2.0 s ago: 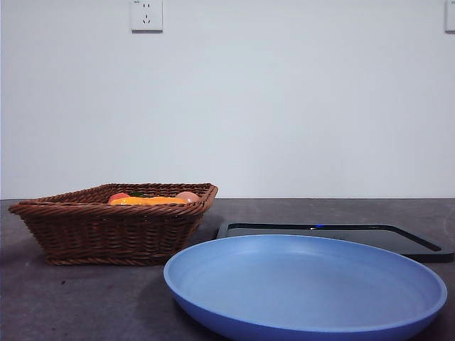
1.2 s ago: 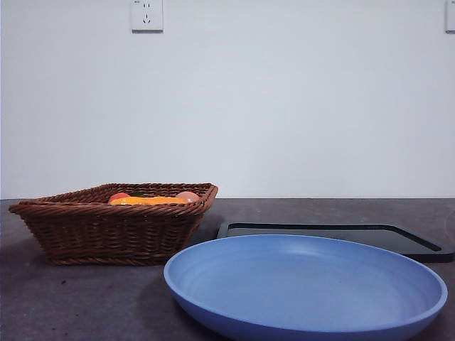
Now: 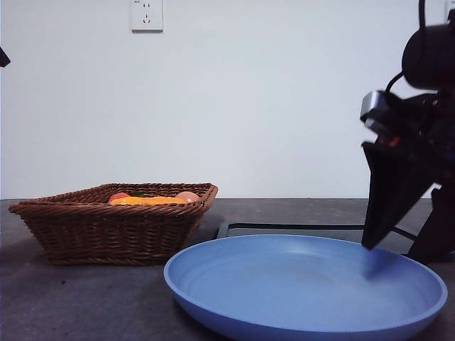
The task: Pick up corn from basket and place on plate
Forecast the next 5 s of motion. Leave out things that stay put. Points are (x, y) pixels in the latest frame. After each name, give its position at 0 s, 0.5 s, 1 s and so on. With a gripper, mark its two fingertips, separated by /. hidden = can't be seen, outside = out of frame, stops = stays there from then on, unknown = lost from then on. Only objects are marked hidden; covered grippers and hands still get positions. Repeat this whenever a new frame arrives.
orange corn cob: (149, 210) (149, 210) (149, 210) (149, 210) (160, 192) (186, 147) (258, 137) (281, 168) (280, 169) (282, 165) (292, 178)
blue plate: (305, 290) (301, 290) (324, 165) (338, 132) (344, 143) (352, 169) (320, 176) (314, 188) (314, 187) (316, 185) (323, 198)
left gripper: (9, 62)/(4, 66) (19, 54)/(13, 59) (99, 95)/(52, 120) (156, 182)/(114, 184) (170, 195)/(130, 192) (193, 145)/(157, 145) (263, 134)/(224, 137) (285, 167)/(245, 167) (289, 175)/(236, 172) (290, 147)/(244, 154) (275, 78)/(237, 100)
right gripper: (368, 247)/(408, 265) (382, 263)/(390, 268) (399, 152)/(406, 158) (416, 121)/(422, 127) (421, 129)/(427, 134) (428, 148)/(434, 154) (392, 167)/(398, 172) (386, 174)/(391, 179) (387, 175)/(392, 180) (388, 177)/(394, 182) (394, 190)/(399, 195)

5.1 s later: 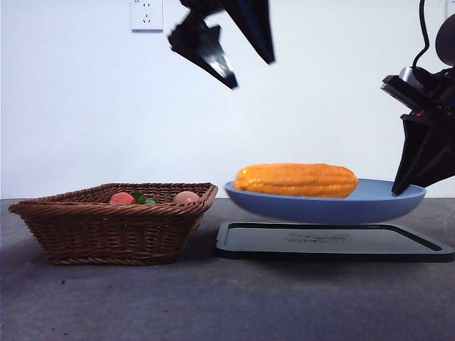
orange corn cob: (294, 182) (298, 208) (299, 215) stops
blue plate: (325, 201) (320, 221) (321, 229) stops
left gripper: (271, 62)/(235, 87) (226, 11)/(193, 38) (224, 6)/(190, 34) (214, 9)/(181, 38) (188, 27)/(183, 30) (207, 18)/(203, 22) outside outside outside outside outside
right gripper: (395, 193)/(400, 198) (382, 213)/(387, 217) (375, 215)/(400, 226) (396, 98)/(422, 114) (402, 65)/(410, 67) (410, 67)/(418, 70) (410, 67)/(418, 70) (411, 67)/(418, 70) (406, 66)/(414, 69) (395, 61)/(402, 65) (379, 52)/(385, 56)

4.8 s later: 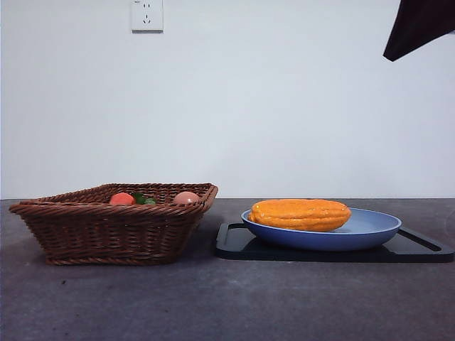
right gripper: (385, 56)/(392, 60) (369, 44)/(374, 48) (355, 26)/(360, 31) (347, 9)/(351, 14) outside outside outside outside outside outside outside

